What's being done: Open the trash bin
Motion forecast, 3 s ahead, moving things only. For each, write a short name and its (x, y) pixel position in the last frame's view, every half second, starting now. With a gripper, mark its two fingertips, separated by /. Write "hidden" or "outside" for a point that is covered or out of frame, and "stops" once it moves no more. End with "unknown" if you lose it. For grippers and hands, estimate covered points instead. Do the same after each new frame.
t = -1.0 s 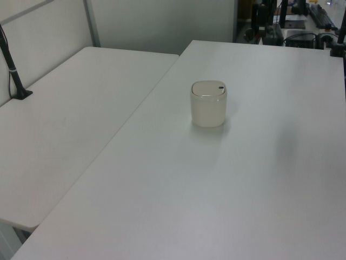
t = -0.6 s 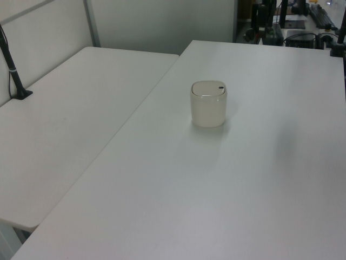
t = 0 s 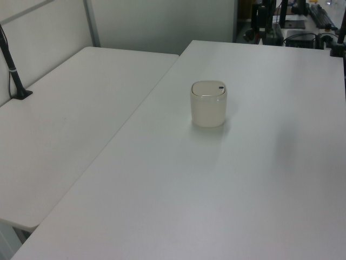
gripper: (268, 28)/(262, 38) (260, 39)/(260, 41) (241, 53)/(241, 54) (218, 78)/(218, 79) (214, 89)/(213, 90) (214, 85)/(213, 86) (243, 51)/(242, 53)

